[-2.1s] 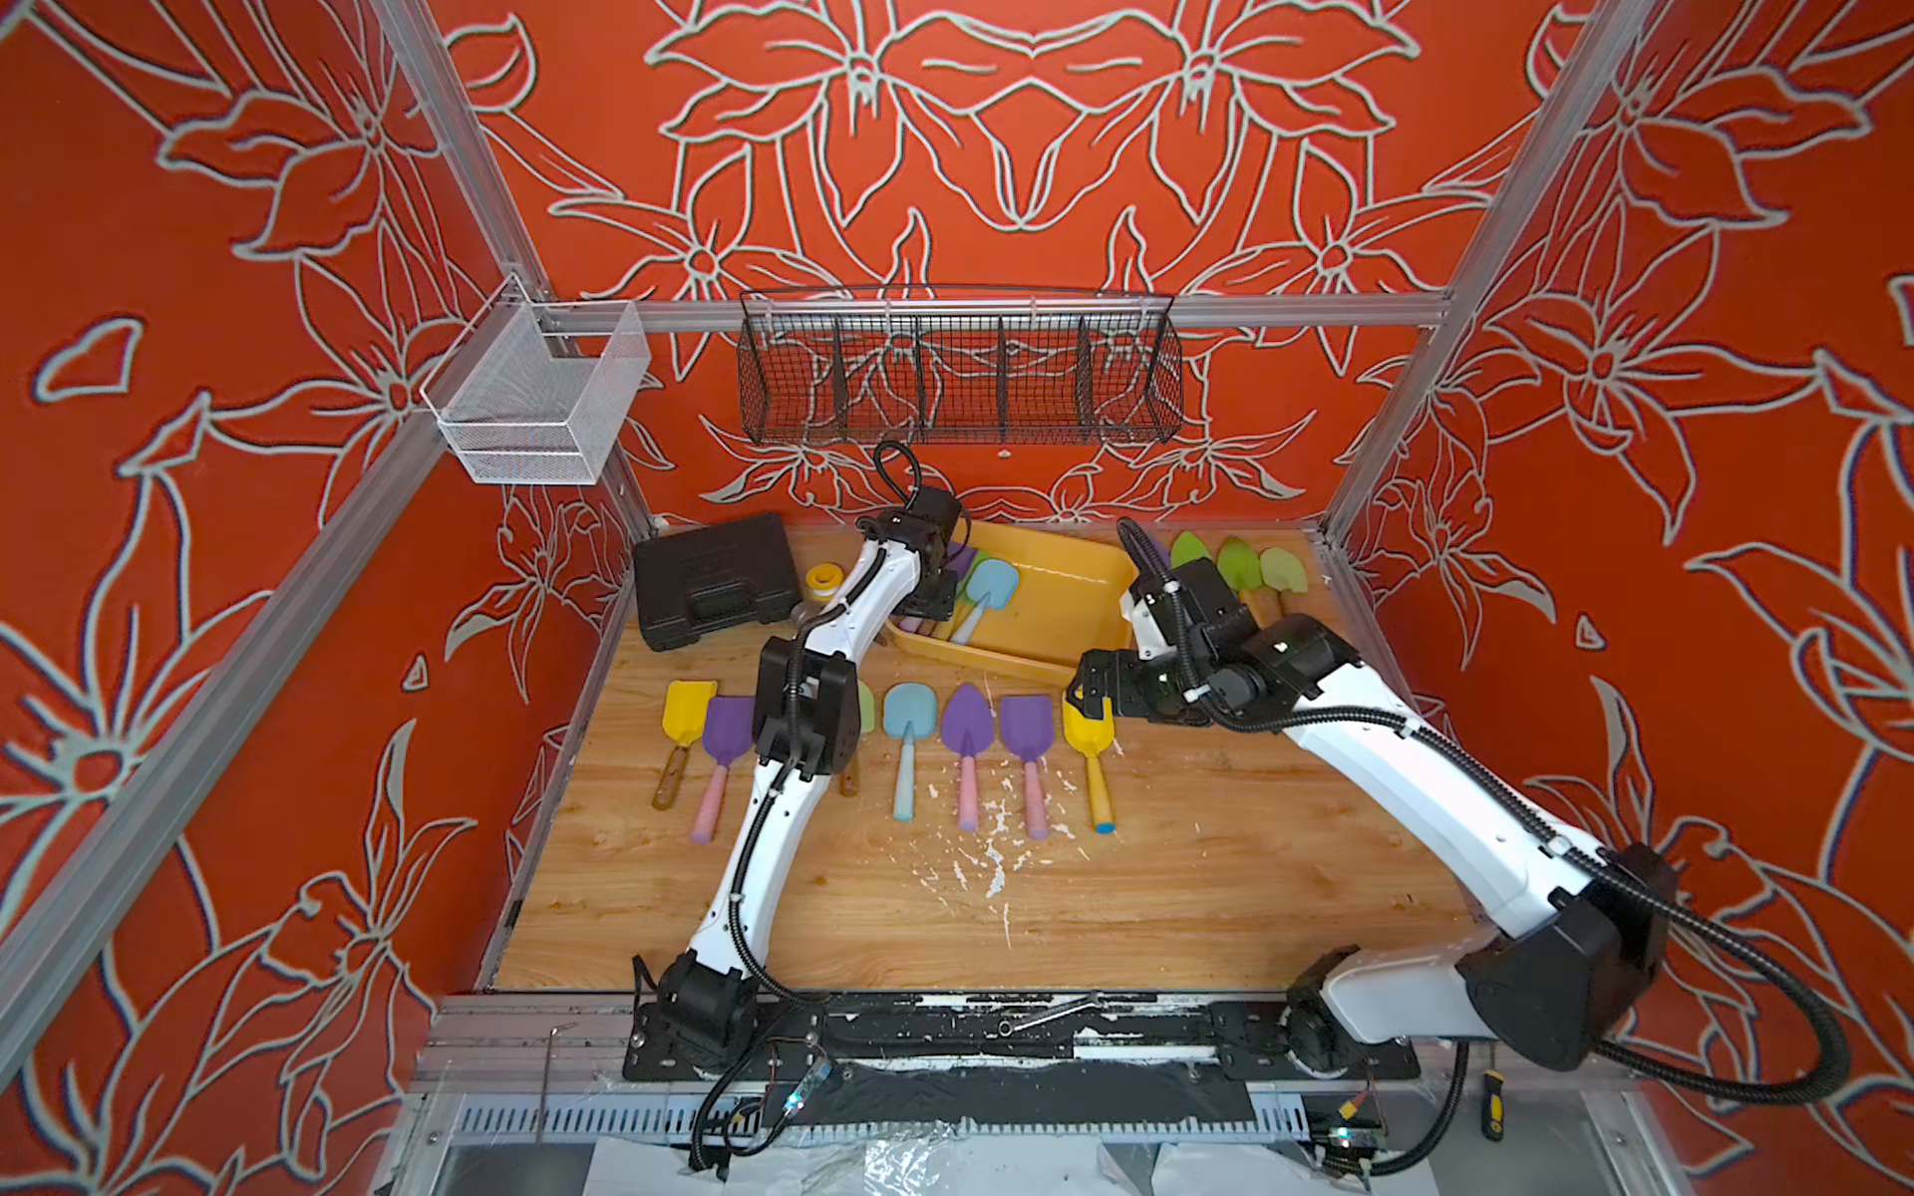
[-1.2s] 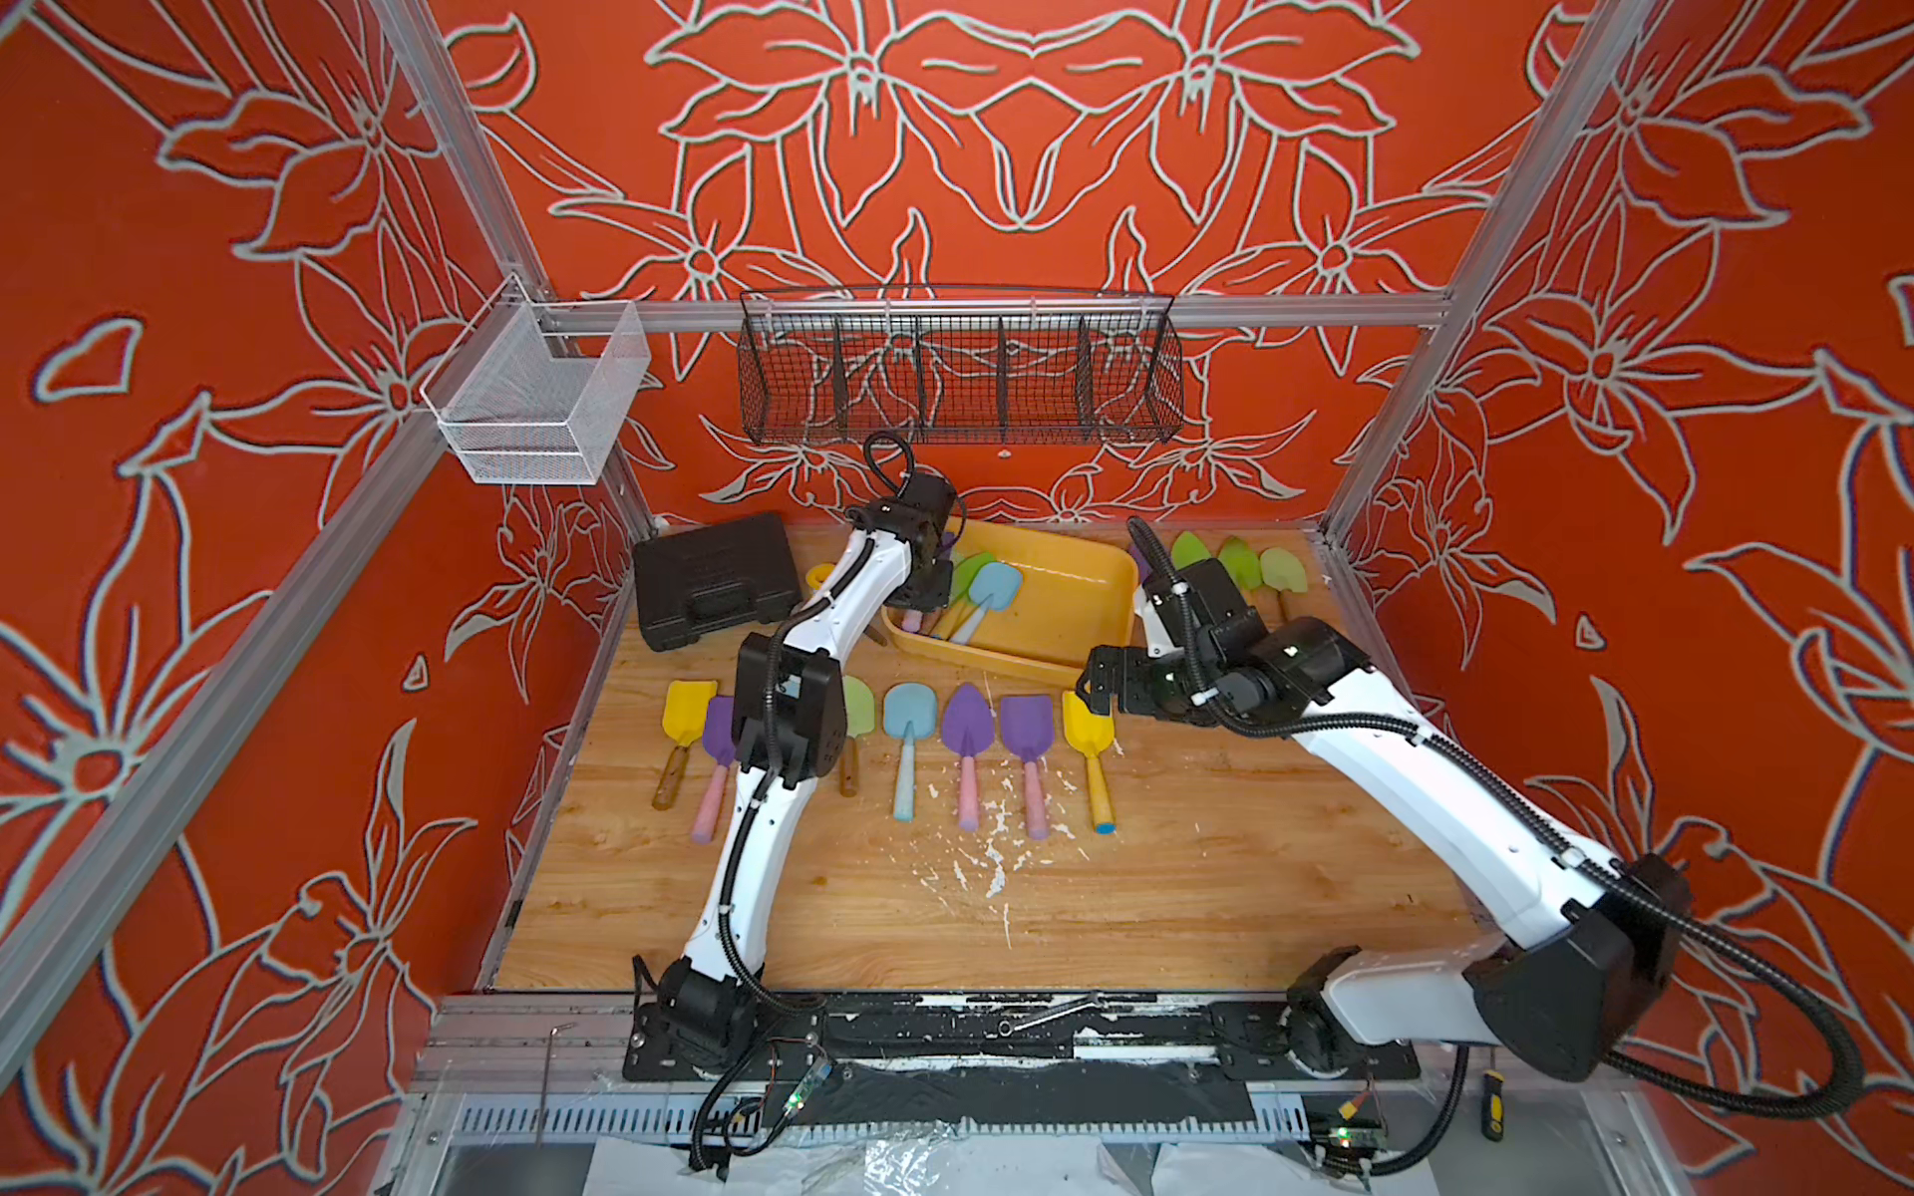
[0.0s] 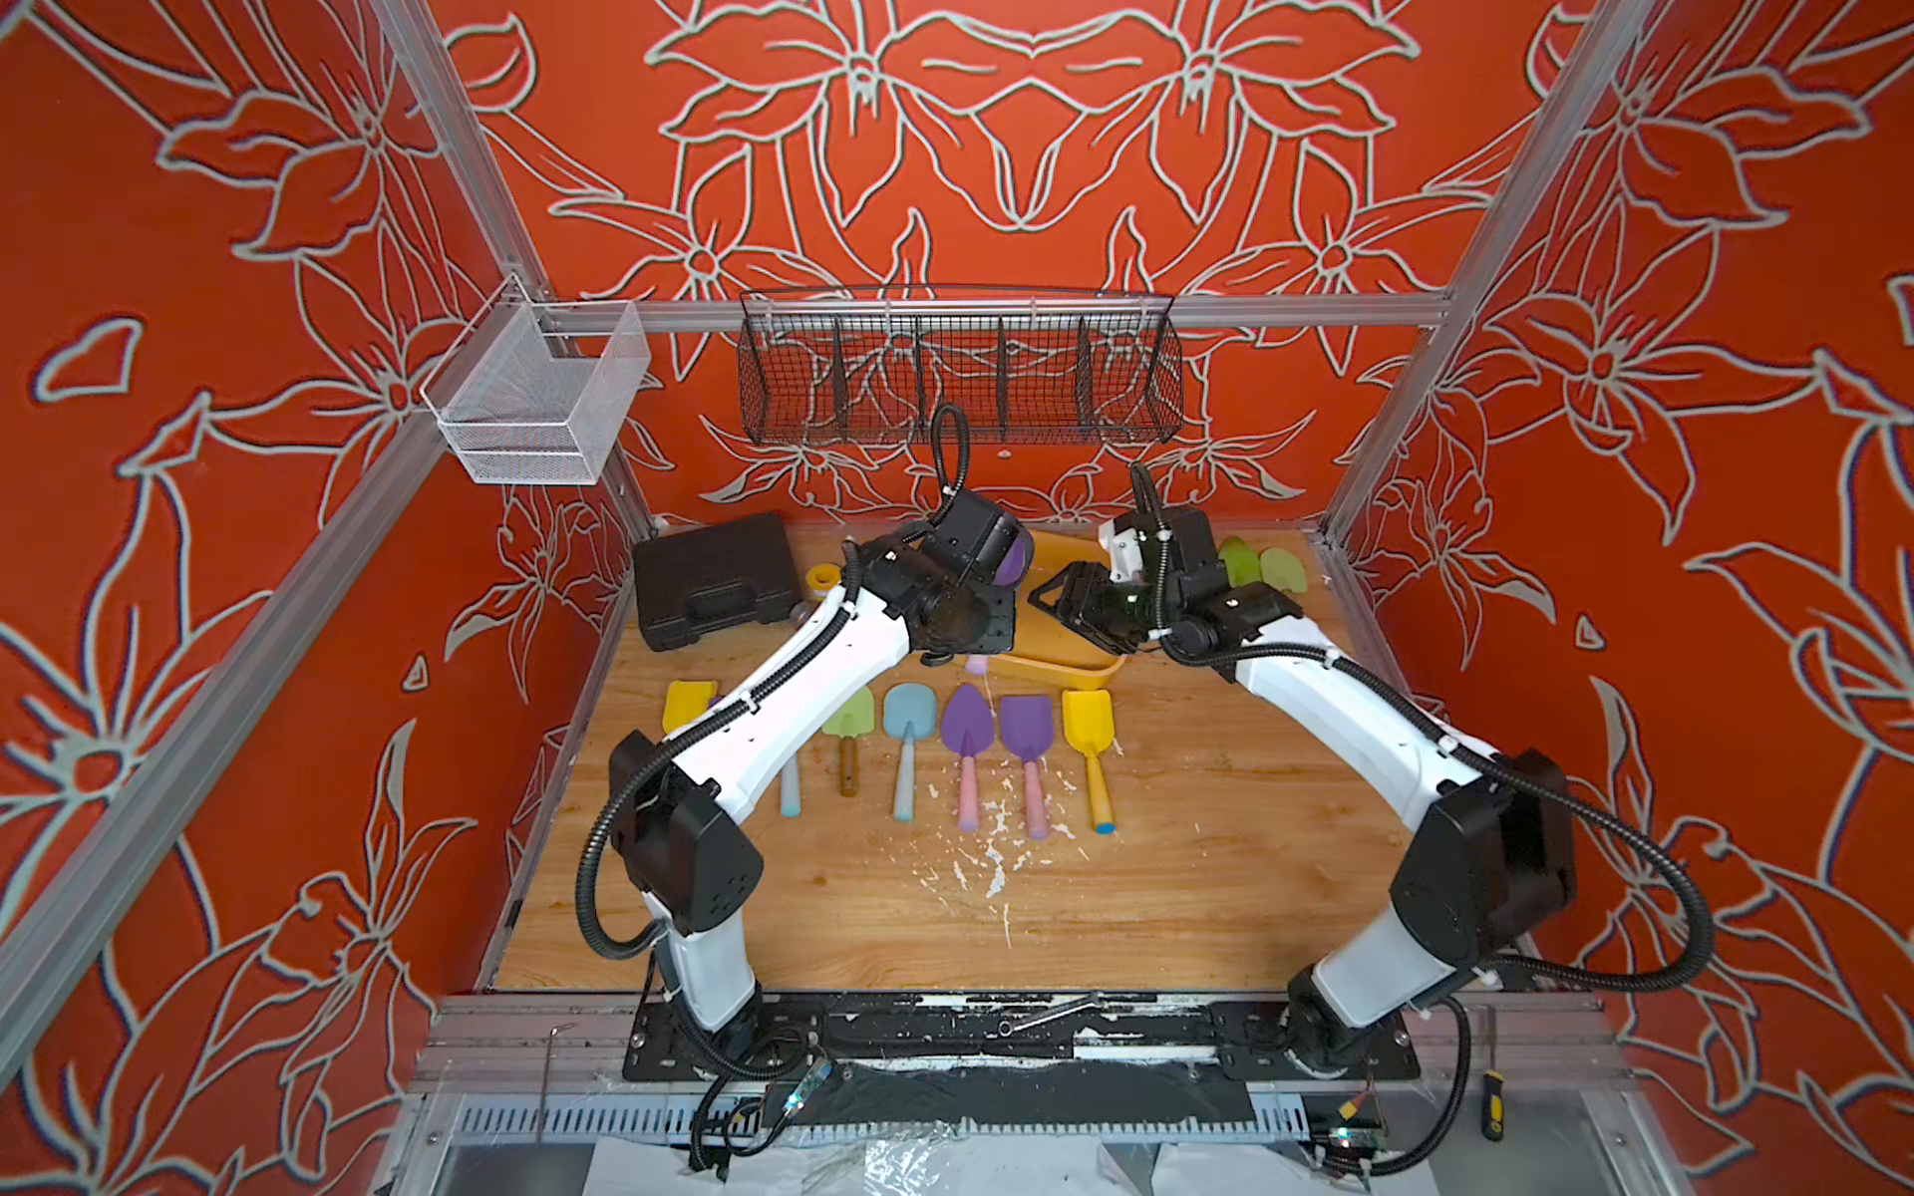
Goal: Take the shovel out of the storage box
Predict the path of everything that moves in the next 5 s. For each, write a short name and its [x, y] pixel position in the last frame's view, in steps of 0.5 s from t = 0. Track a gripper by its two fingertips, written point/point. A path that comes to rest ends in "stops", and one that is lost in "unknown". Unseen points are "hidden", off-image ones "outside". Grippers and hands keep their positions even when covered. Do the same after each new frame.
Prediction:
purple shovel with pink handle: [999, 592] [1009, 596] [1017, 601] [1052, 616] [1090, 642] [1139, 715] [1151, 753] stops
left gripper: [981, 634]/[1002, 637] [991, 637]/[1012, 640] [999, 637]/[1020, 643] [1016, 622]/[1025, 645] [1025, 605]/[1024, 642] [1006, 582]/[1001, 623] stops
right gripper: [1032, 598]/[1062, 628] [1022, 592]/[1041, 623] [1020, 607]/[1029, 628] [1048, 620]/[1057, 640] [1081, 645]/[1090, 663] [1132, 715]/[1141, 731] [1145, 753]/[1154, 768] [1141, 756]/[1150, 771] [1137, 756]/[1145, 771] [1144, 754]/[1155, 769] [1147, 698]/[1170, 720]

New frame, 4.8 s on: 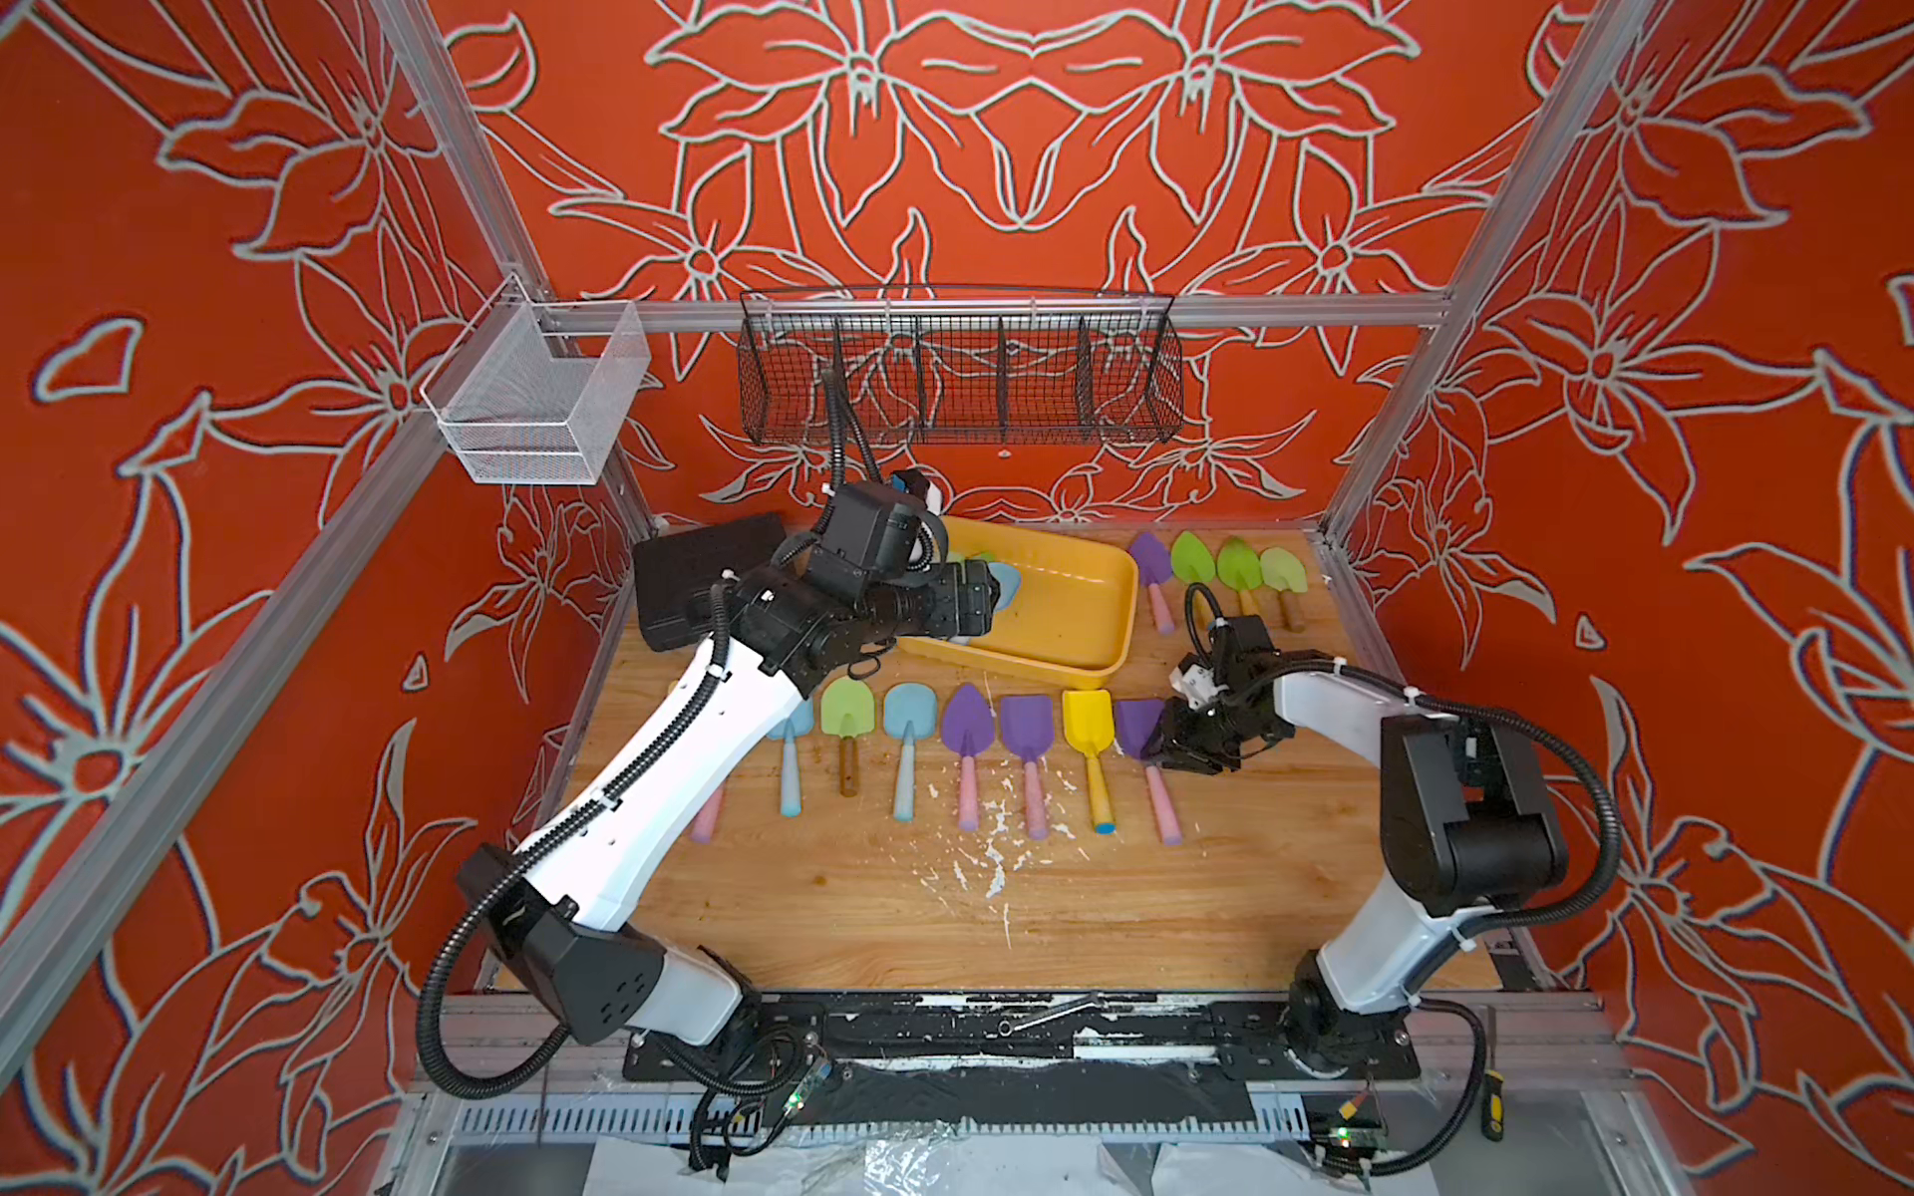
light blue shovel: [984, 598] [984, 598] [984, 598] [984, 598] [984, 598] [984, 598] hidden hidden hidden [985, 571] [1026, 573]
left gripper: [999, 580]/[993, 622] [1002, 571]/[999, 610] [996, 607]/[1020, 604] [983, 603]/[1009, 604] [970, 612]/[998, 616] [962, 630]/[989, 636] [960, 634]/[983, 640] [959, 629]/[980, 635] [958, 617]/[979, 623] [966, 605]/[987, 611] [1005, 615]/[1026, 620]
right gripper: [1148, 747]/[1166, 765] [1145, 625]/[1175, 652] [1148, 598]/[1178, 628] [1148, 620]/[1182, 648] [1148, 637]/[1184, 664] [1150, 645]/[1186, 672] [1151, 650]/[1187, 677] [1152, 651]/[1188, 678] [1153, 650]/[1189, 677] [1153, 635]/[1189, 664] [1126, 608]/[1160, 639]

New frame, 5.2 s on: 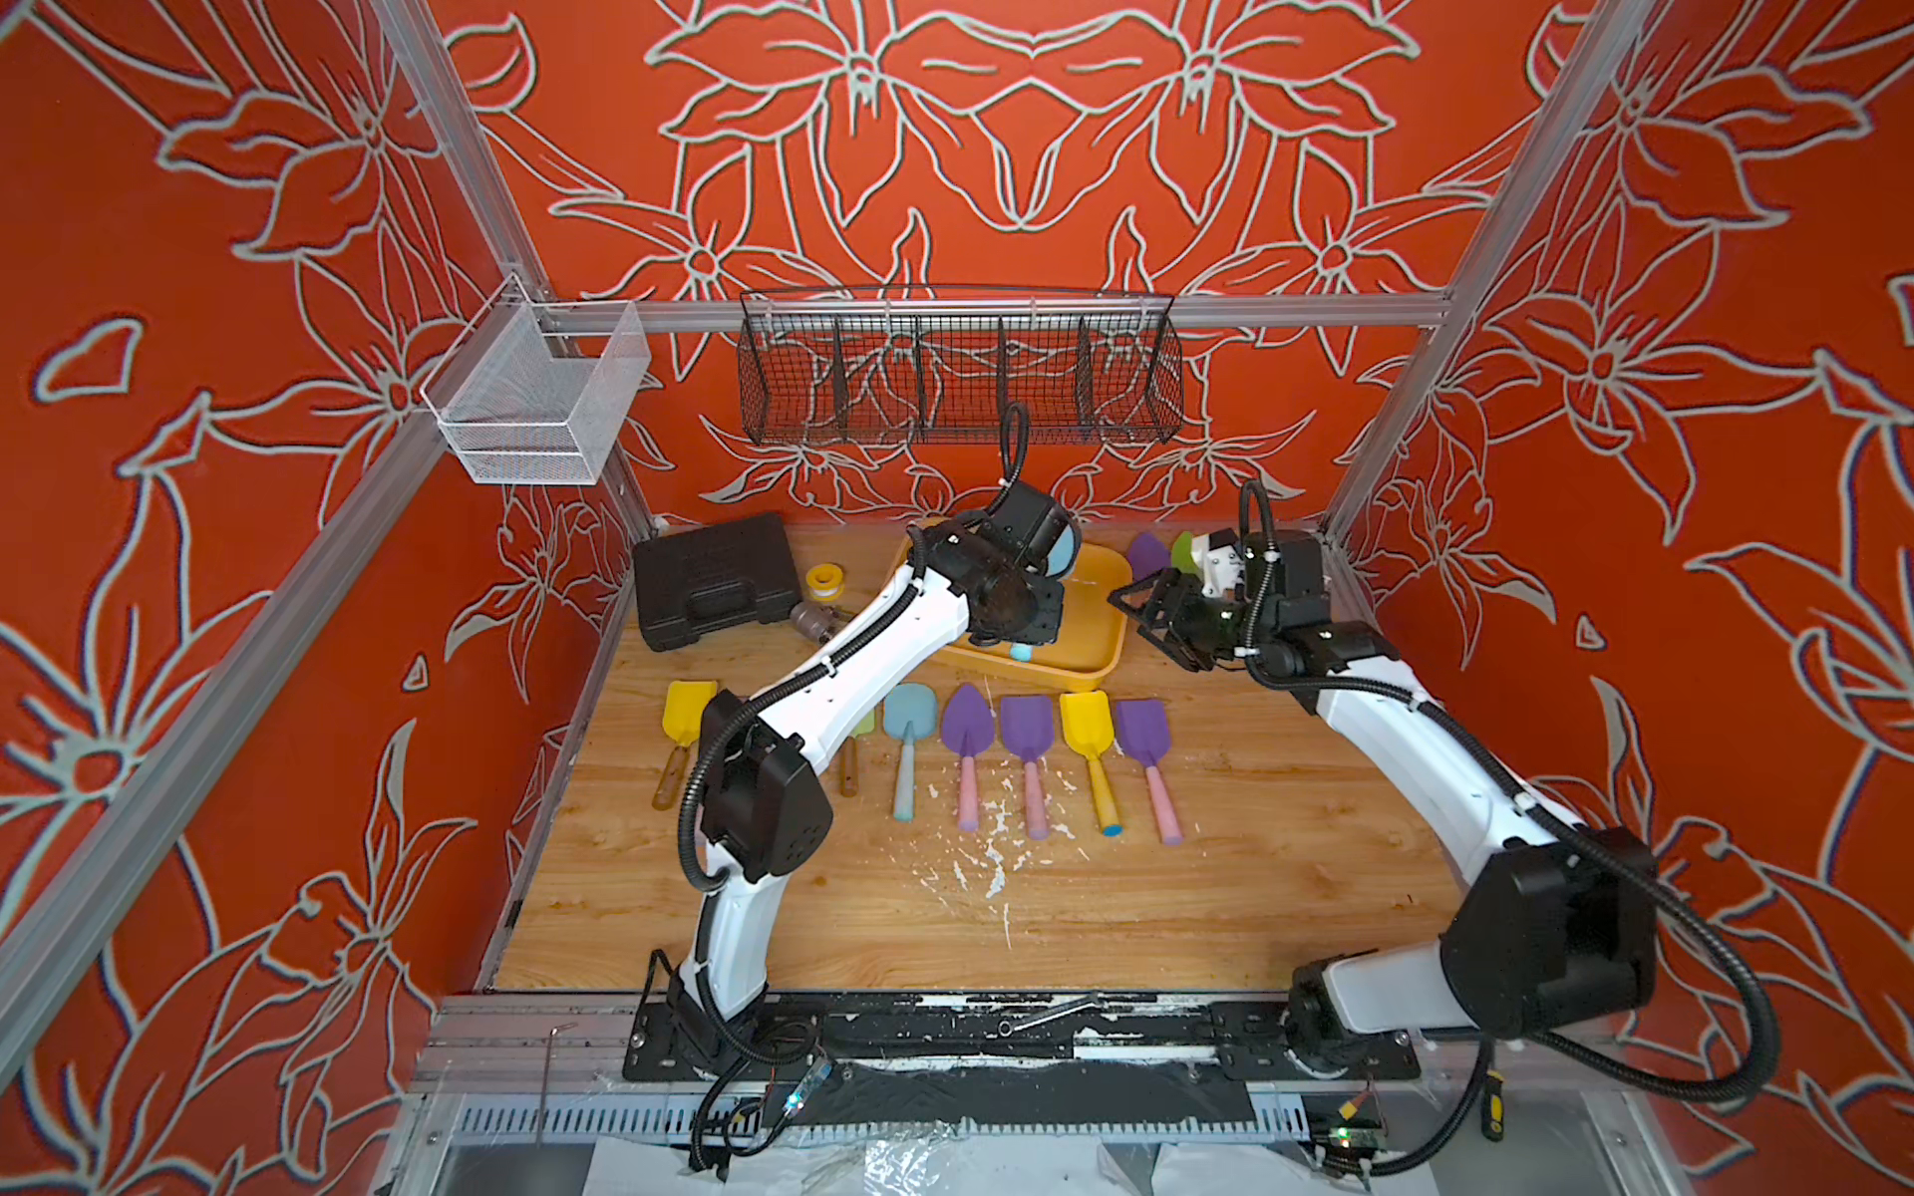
light blue shovel: [1047, 583] [1056, 592] [1065, 598] [1070, 604] [1077, 616] [1124, 662] [1171, 708] [1208, 745] stops
left gripper: [1026, 625]/[1047, 628] [1038, 634]/[1059, 637] [1044, 637]/[1065, 640] [1052, 634]/[1069, 644] [1071, 610]/[1062, 649] [1044, 590]/[1032, 636] [1017, 569]/[1002, 623] [994, 555]/[977, 615] [986, 563]/[970, 623] stops
right gripper: [1110, 598]/[1142, 631] [1077, 592]/[1101, 631] [1068, 601]/[1086, 634] [1066, 615]/[1077, 635] [1071, 622]/[1080, 640] [1119, 666]/[1129, 683] [1167, 709]/[1178, 725] [1205, 745]/[1217, 760] stops

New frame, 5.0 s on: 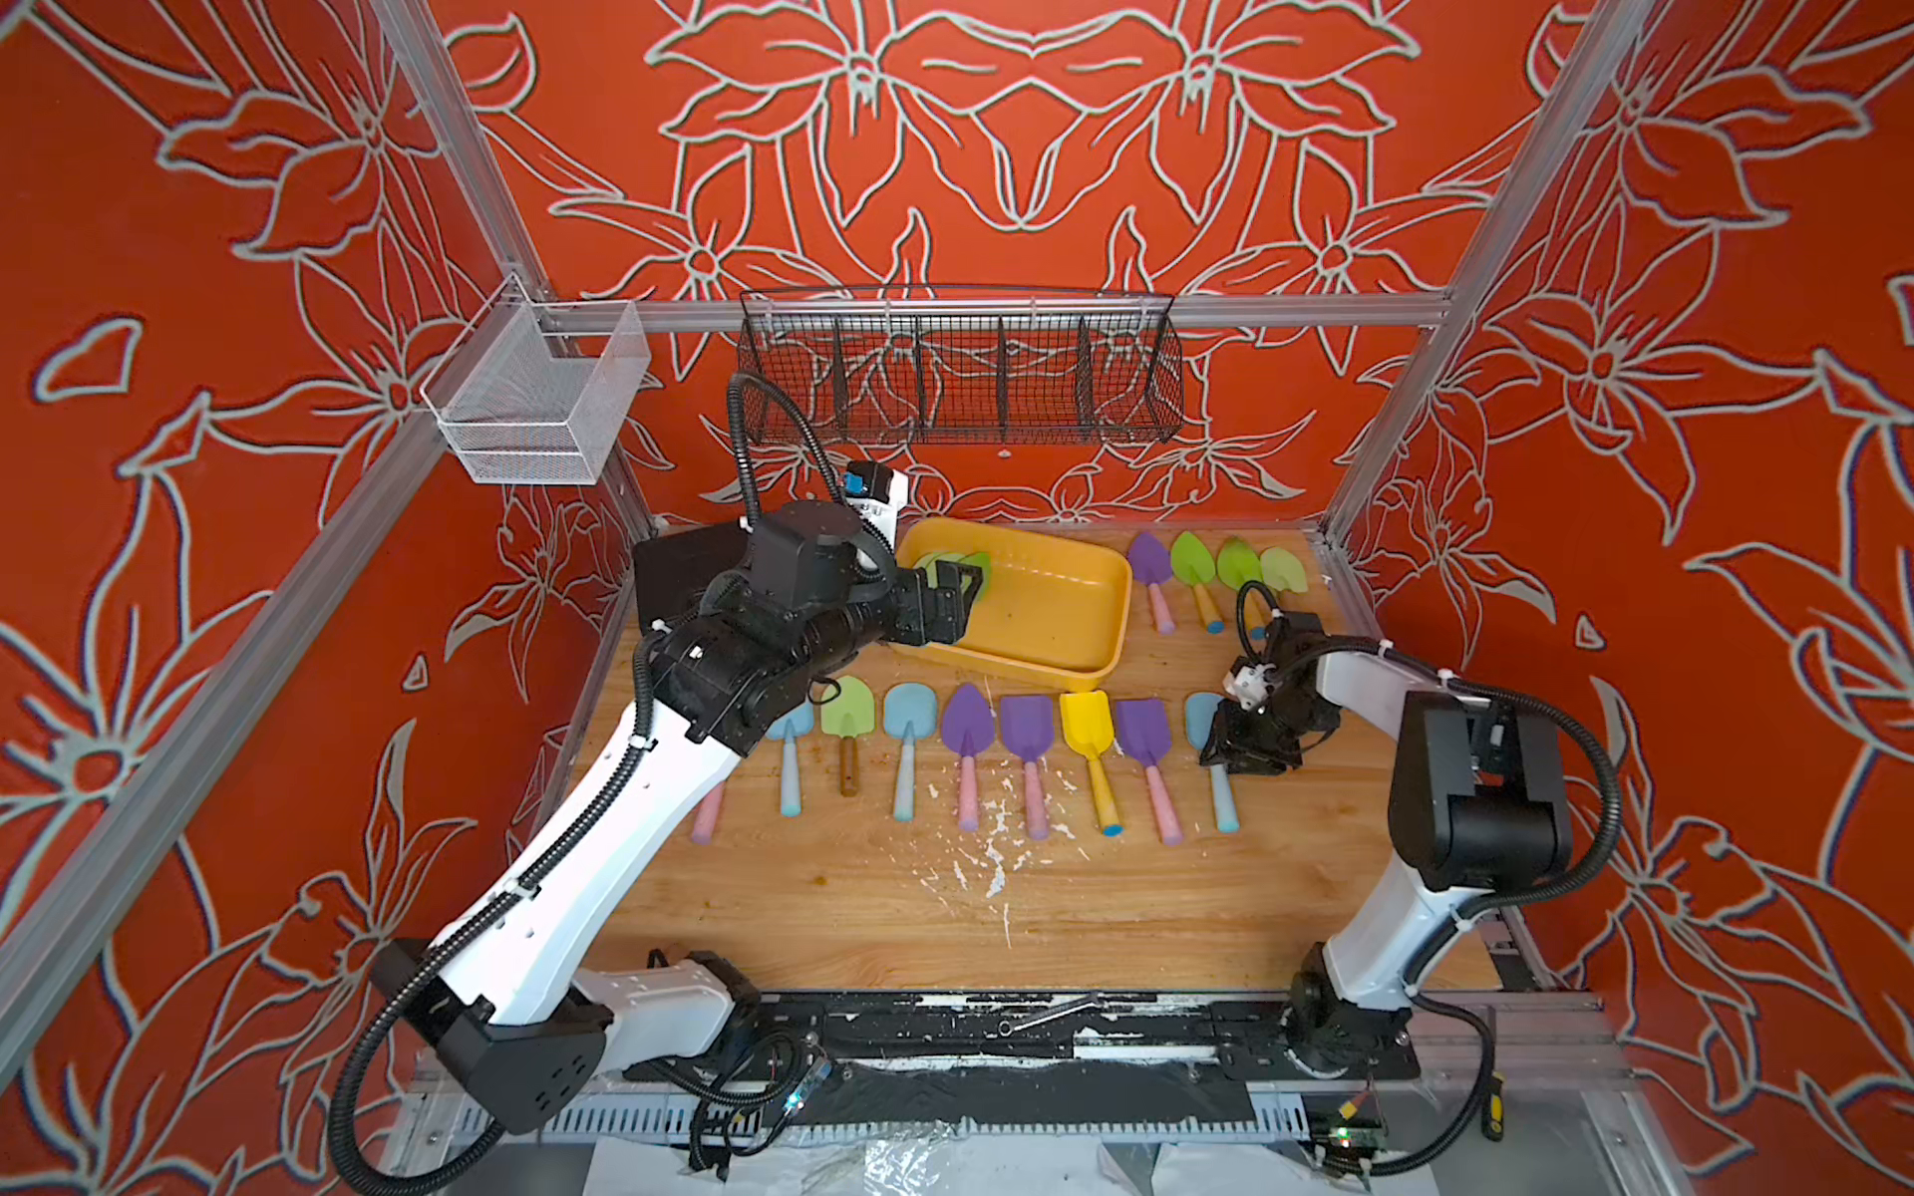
green shovel with yellow handle: [957, 592] [957, 592] [957, 592] [957, 592] [957, 592] [955, 592] [947, 590] [943, 578] [955, 559] [1002, 573] [1049, 586]
left gripper: [978, 574]/[963, 634] [990, 580]/[987, 622] [976, 596]/[993, 615] [948, 613]/[978, 618] [937, 621]/[967, 627] [929, 631]/[958, 637] [927, 631]/[947, 637] [925, 617]/[946, 623] [936, 601]/[957, 607] [980, 619]/[1000, 625] [1023, 636]/[1044, 642]
right gripper: [1205, 753]/[1226, 768] [1220, 661]/[1244, 685] [1172, 636]/[1205, 665] [1135, 641]/[1171, 671] [1121, 648]/[1157, 677] [1111, 651]/[1147, 679] [1108, 649]/[1144, 679] [1111, 646]/[1147, 676] [1100, 635]/[1135, 665] [1083, 626]/[1110, 654] [1066, 617]/[1086, 644]

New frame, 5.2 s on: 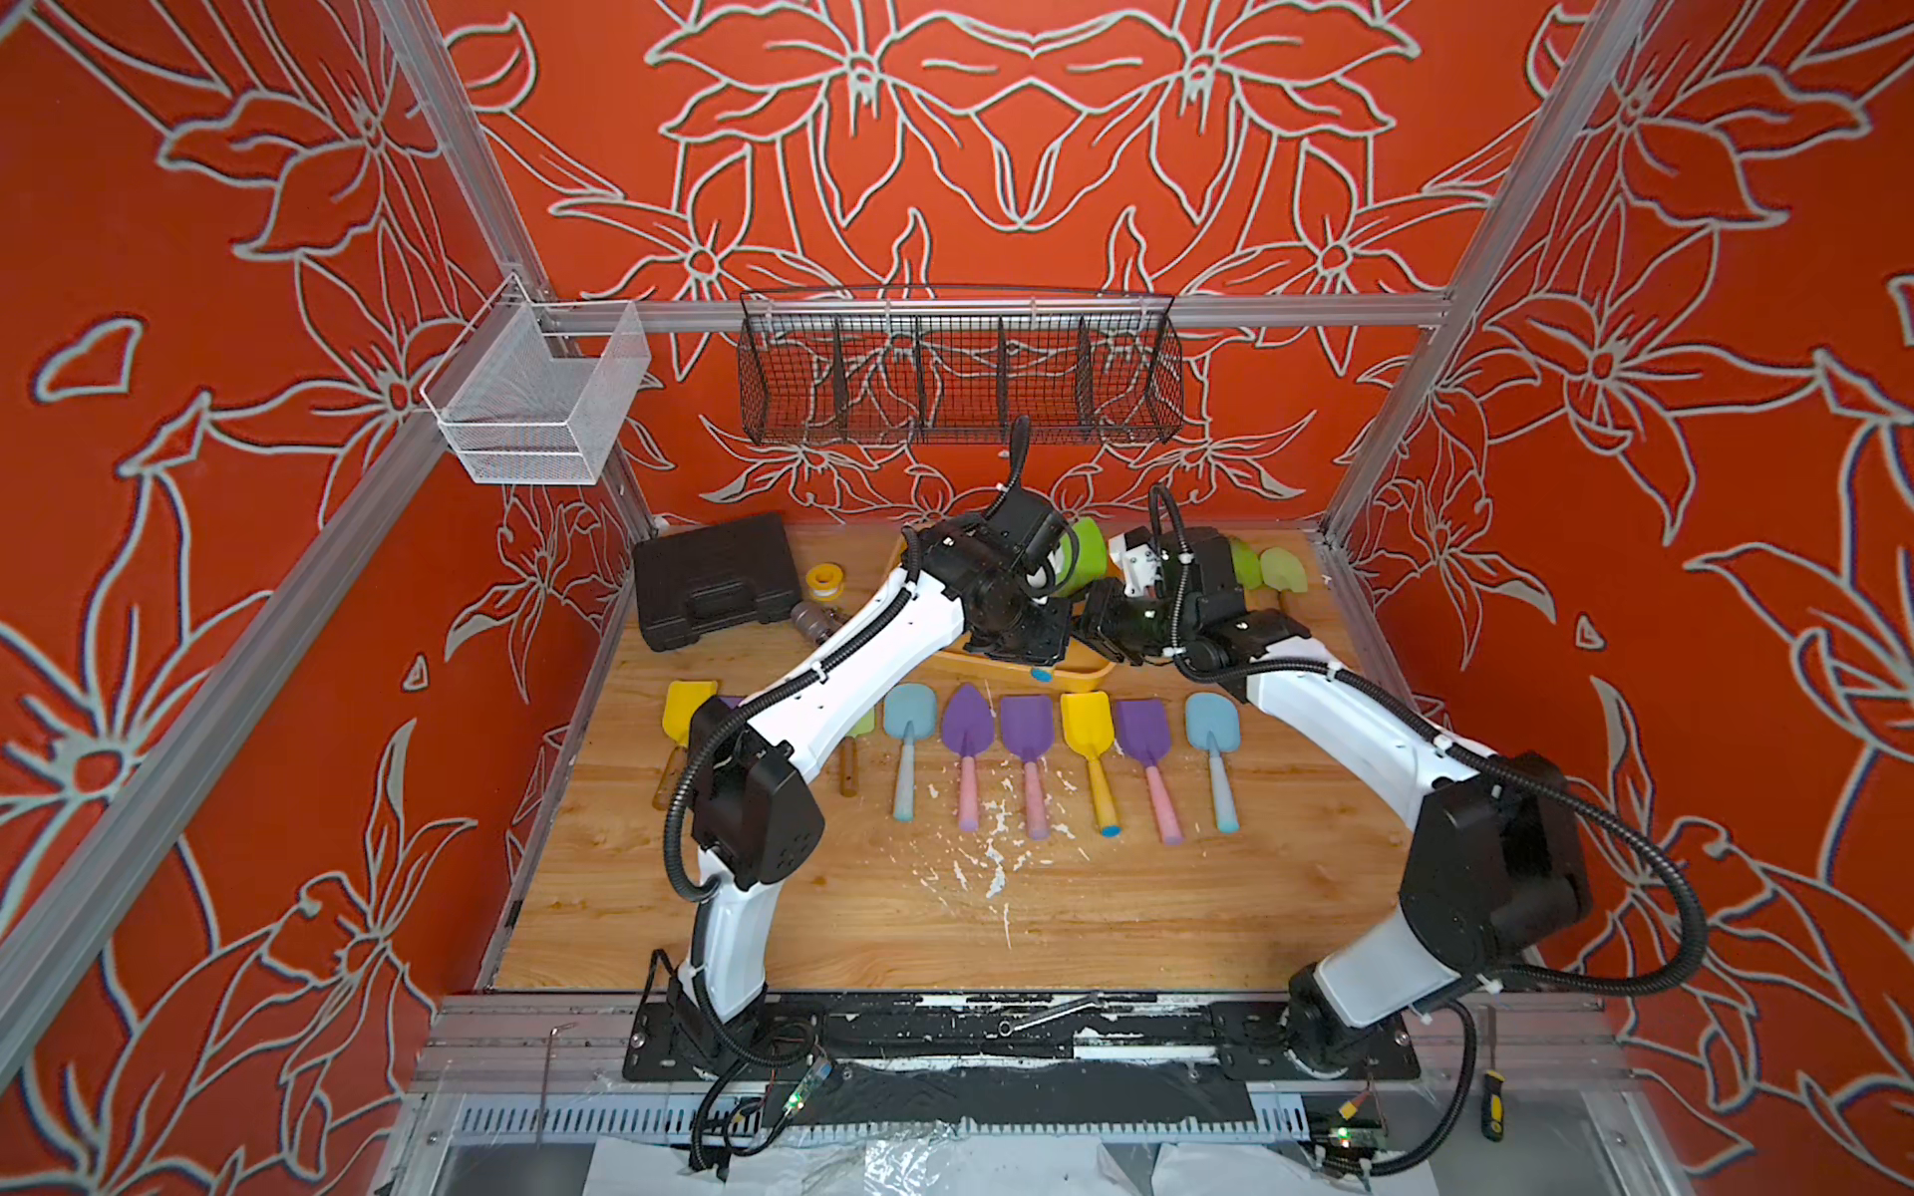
green shovel with yellow handle: [1068, 592] [1119, 616] [1170, 639] [1218, 669] [1252, 725] [1269, 748] stops
left gripper: [1041, 643]/[1062, 649] [1039, 614]/[1045, 638] [1036, 585]/[1028, 627] [1032, 566]/[1011, 622] [1019, 587]/[998, 639] [1013, 596]/[992, 646] stops
right gripper: [1059, 613]/[1077, 640] [1111, 635]/[1128, 657] [1163, 658]/[1179, 674] [1212, 686]/[1227, 698] [1248, 739]/[1263, 750] [1265, 760]/[1280, 772] stops

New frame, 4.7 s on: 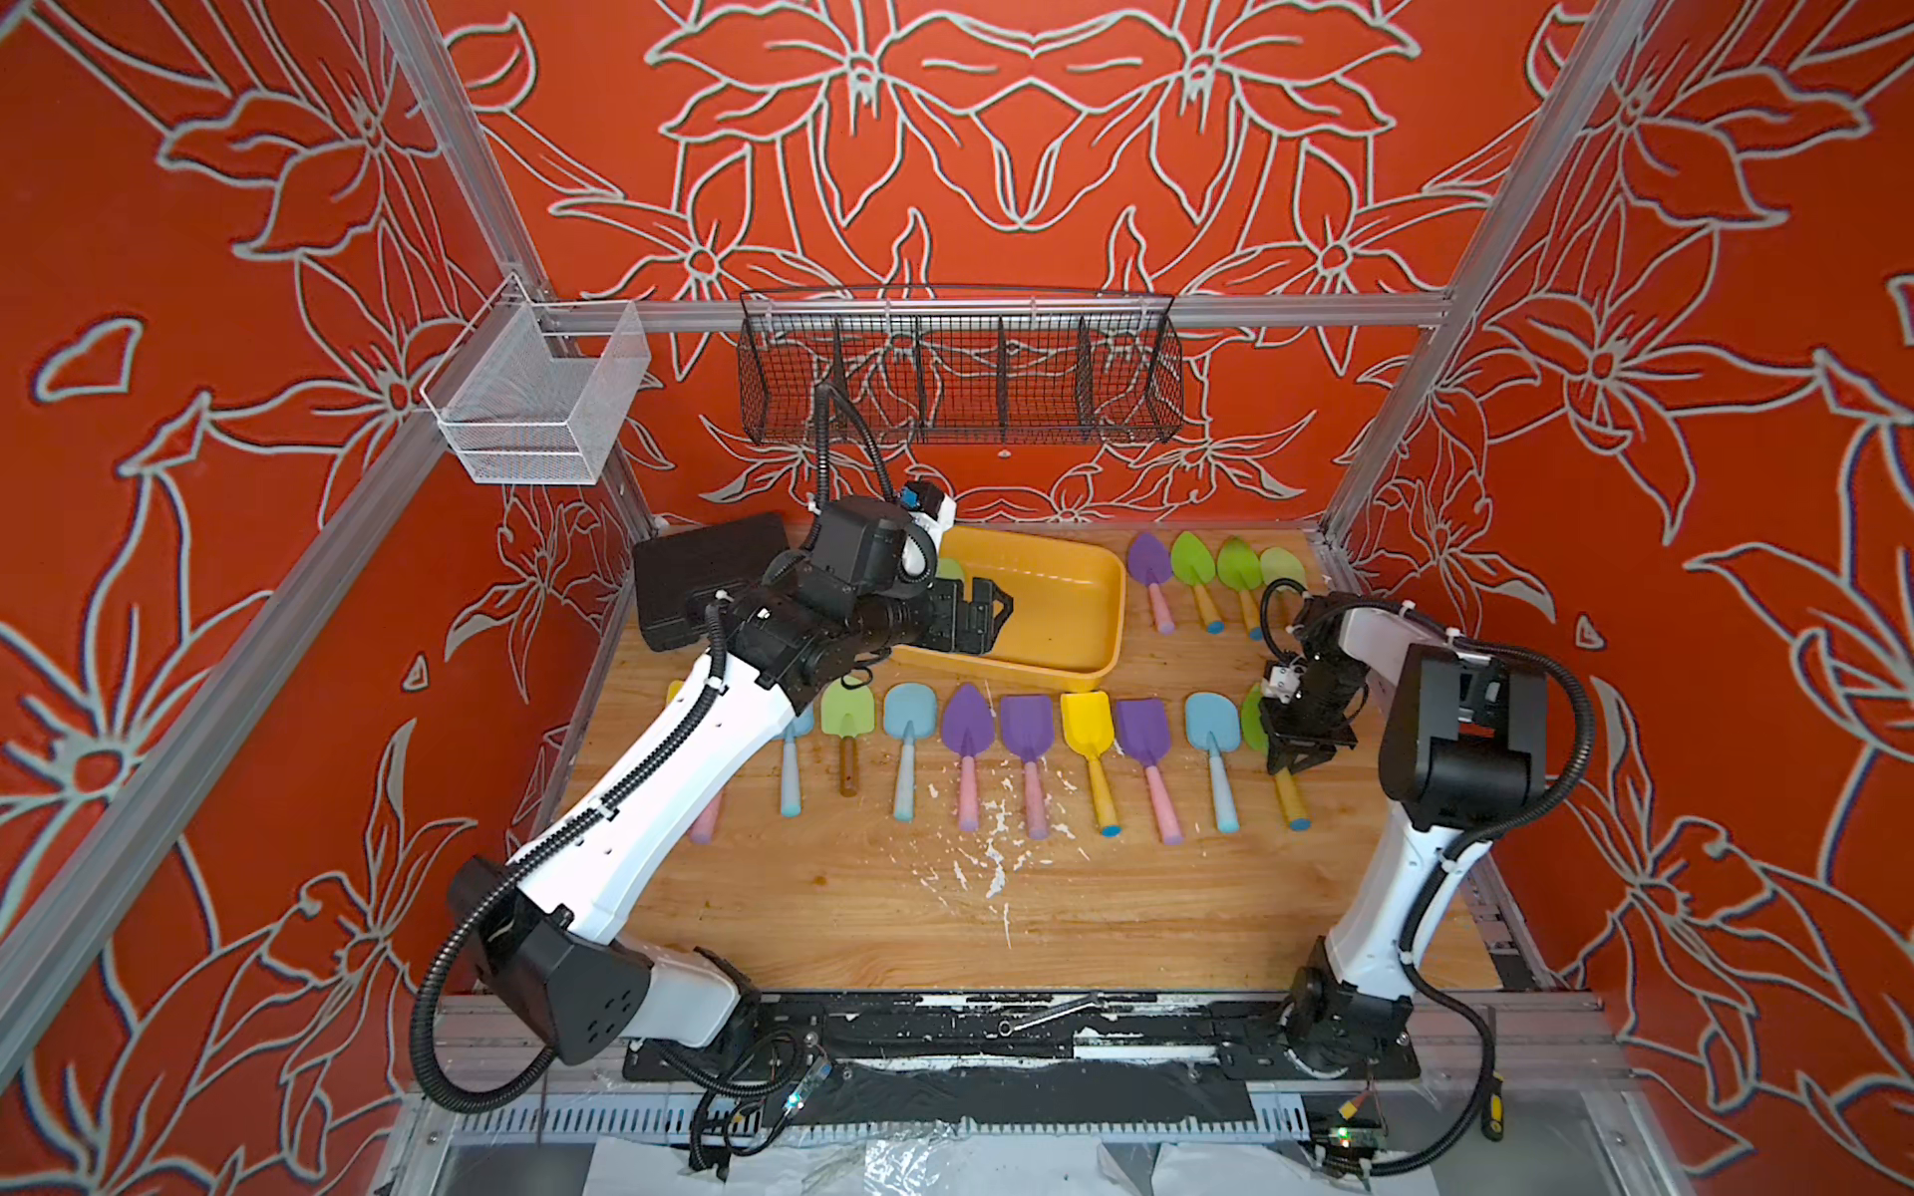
left gripper: [1011, 598]/[990, 646] [1011, 601]/[990, 649] [1011, 604]/[990, 652] [991, 569]/[977, 612] [995, 559]/[990, 597] [995, 559]/[998, 589] [951, 613]/[979, 616] [934, 632]/[963, 636] [924, 635]/[950, 641] [921, 628]/[945, 634] [919, 620]/[940, 626]
right gripper: [1271, 759]/[1289, 765] [1268, 759]/[1292, 762] [1256, 756]/[1298, 762] [1256, 654]/[1285, 665] [1248, 583]/[1276, 612] [1232, 581]/[1266, 616] [1185, 625]/[1223, 657] [1129, 643]/[1164, 673] [1110, 646]/[1146, 673] stops

